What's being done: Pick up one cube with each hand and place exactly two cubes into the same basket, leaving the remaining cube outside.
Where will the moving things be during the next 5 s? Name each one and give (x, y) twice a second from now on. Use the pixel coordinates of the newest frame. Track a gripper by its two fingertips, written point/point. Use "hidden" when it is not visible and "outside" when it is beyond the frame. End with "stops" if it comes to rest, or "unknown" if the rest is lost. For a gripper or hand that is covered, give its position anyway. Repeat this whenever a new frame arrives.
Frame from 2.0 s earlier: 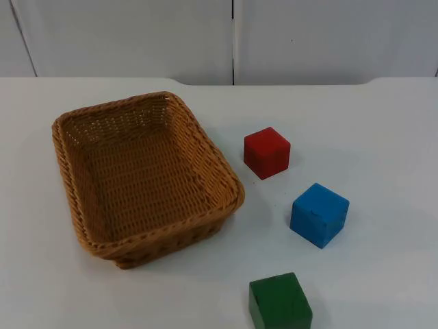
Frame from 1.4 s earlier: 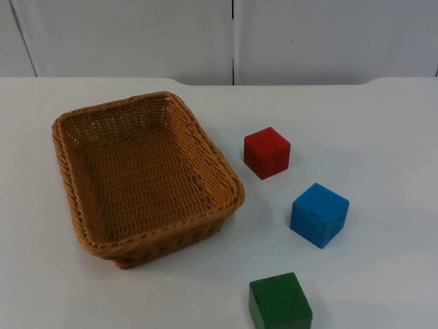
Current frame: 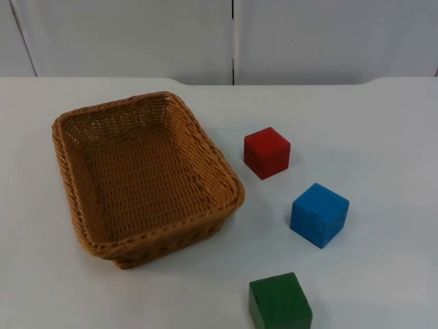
robot's left gripper: outside outside outside outside outside outside outside outside (192, 27)/(232, 48) (242, 69)/(272, 98) (246, 90)/(274, 120)
robot's right gripper: outside outside outside outside outside outside outside (385, 201)/outside (368, 241)/(422, 194) (337, 272)/(384, 226) (332, 254)/(377, 214)

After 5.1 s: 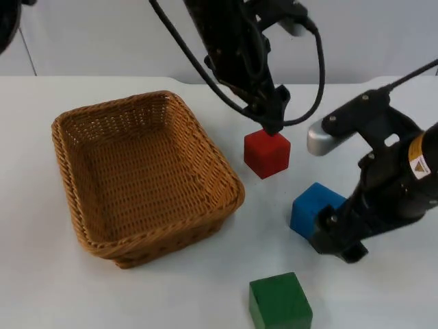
red cube: (267, 152) (267, 152) (267, 152) (267, 152) (267, 152) (268, 151) (272, 140) (278, 94) (283, 34) (281, 8) (229, 4)
blue cube: (320, 215) (320, 215) (320, 215) (320, 215) (320, 215) (317, 216) (315, 215) (330, 187) (349, 143) (357, 123) (317, 121)
robot's left gripper: (246, 95)/(273, 125) (244, 118)/(270, 148) (243, 125)/(268, 155) (241, 124)/(267, 154) (239, 140)/(262, 171) (247, 144)/(266, 167) (255, 147)/(270, 163) (263, 89)/(279, 106) (264, 16)/(285, 32) (257, 7)/(279, 22) (211, 4)/(234, 16)
robot's right gripper: (324, 243)/(368, 204) (299, 233)/(342, 198) (297, 242)/(338, 207) (294, 239)/(335, 204) (291, 237)/(332, 202) (295, 232)/(327, 205) (301, 229)/(323, 210) (315, 199)/(339, 180) (347, 138)/(375, 119) (350, 131)/(378, 112) (324, 131)/(351, 110)

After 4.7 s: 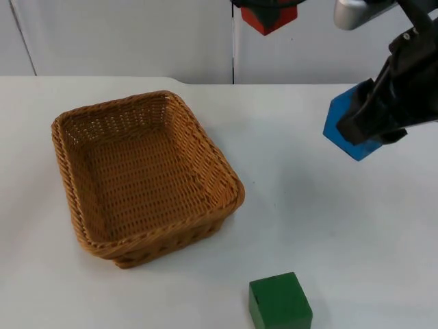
red cube: (269, 5) (203, 3) (139, 1) (108, 1) (103, 37) (105, 76) (109, 101) (112, 112) (115, 115) (120, 130) (123, 139)
blue cube: (356, 122) (291, 120) (247, 113) (211, 112) (185, 141) (169, 173) (165, 188) (164, 190) (164, 190) (162, 193) (161, 195)
robot's left gripper: (245, 5)/(268, 19) (183, 7)/(206, 18) (121, 5)/(146, 12) (87, 4)/(112, 11) (84, 36)/(109, 42) (88, 78)/(112, 85) (91, 112)/(114, 119) (97, 120)/(119, 125) (97, 121)/(119, 127) (93, 118)/(135, 126) (74, 7)/(123, 15)
robot's right gripper: (349, 129)/(377, 110) (290, 133)/(317, 111) (236, 129)/(261, 106) (208, 114)/(234, 94) (164, 154)/(188, 131) (155, 175)/(178, 152) (154, 200)/(176, 177) (152, 198)/(174, 175) (153, 198)/(175, 176) (148, 203)/(180, 172) (134, 120)/(173, 90)

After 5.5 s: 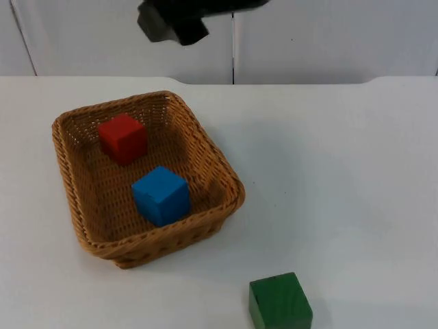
robot's right gripper: (159, 27)/outside outside (265, 2)/outside (333, 13)/outside outside outside outside outside outside outside outside

